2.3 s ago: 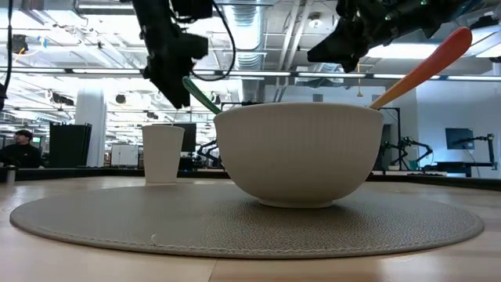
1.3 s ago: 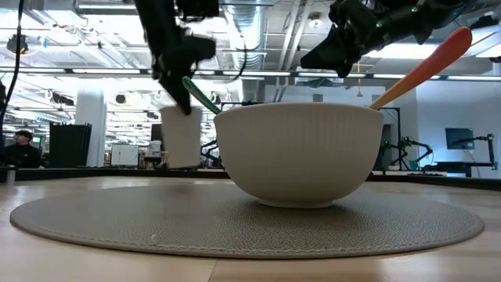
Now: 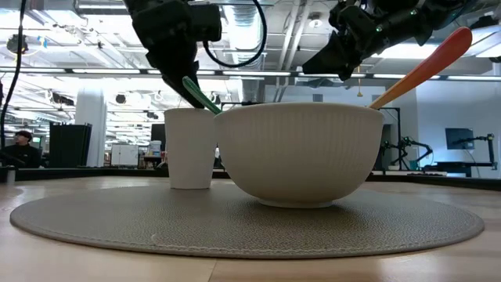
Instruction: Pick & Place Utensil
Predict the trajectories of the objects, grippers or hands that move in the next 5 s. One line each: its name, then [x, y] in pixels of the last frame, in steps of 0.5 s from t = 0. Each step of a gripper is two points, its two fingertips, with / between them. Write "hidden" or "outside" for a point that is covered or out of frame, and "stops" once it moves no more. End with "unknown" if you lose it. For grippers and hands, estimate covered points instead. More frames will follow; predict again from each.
robot's left gripper: [203, 108]/[202, 105] [205, 51]/[204, 42] [196, 17]/[198, 7] [197, 18]/[199, 10] [197, 18]/[199, 10] [195, 27]/[196, 20] [193, 36]/[194, 29] stops
robot's right gripper: [302, 68]/[303, 70] [293, 72]/[295, 77] [265, 130]/[271, 132] [253, 159]/[259, 160] [254, 162]/[260, 164] [284, 166]/[289, 167] [288, 178]/[292, 179] [292, 175]/[295, 175] [304, 183]/[308, 183] [303, 182]/[304, 182] [305, 117]/[305, 117]

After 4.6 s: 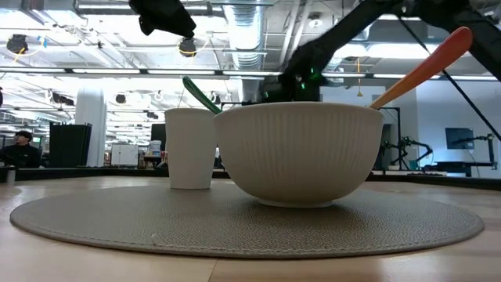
thin yellow utensil: hidden [288, 99] [286, 77] [271, 57] [237, 38] [211, 38] [212, 44] [199, 41] [205, 80] [223, 109] [223, 109]
robot's left gripper: [194, 35]/[195, 28] [194, 35]/[195, 28] [224, 52]/[225, 54] [205, 21]/[209, 17] outside outside outside [211, 13]/[211, 12] [214, 58]/[215, 55] [194, 21]/[195, 8] [141, 27]/[140, 18]
robot's right gripper: [307, 176]/[308, 176] [303, 101]/[303, 101] [272, 76]/[272, 76] [273, 33]/[273, 33] [239, 30]/[239, 30] [212, 47]/[212, 47] [215, 56]/[215, 59] [232, 81]/[234, 86] [271, 35]/[274, 43] [318, 15]/[317, 26] [351, 27]/[347, 36]

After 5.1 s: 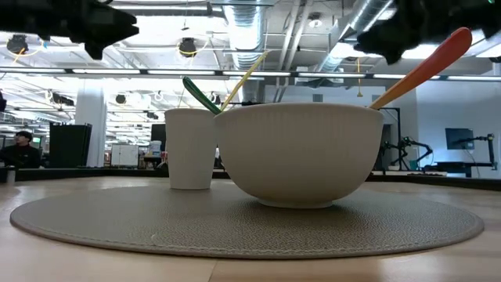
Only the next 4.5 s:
robot's left gripper: [139, 30]/[137, 22] [134, 47]/[131, 41] [136, 54]/[133, 47] [139, 62]/[136, 57] [141, 70]/[139, 65] stops
robot's right gripper: [356, 37]/[352, 45] [387, 55]/[380, 64] [390, 77]/[383, 84] stops

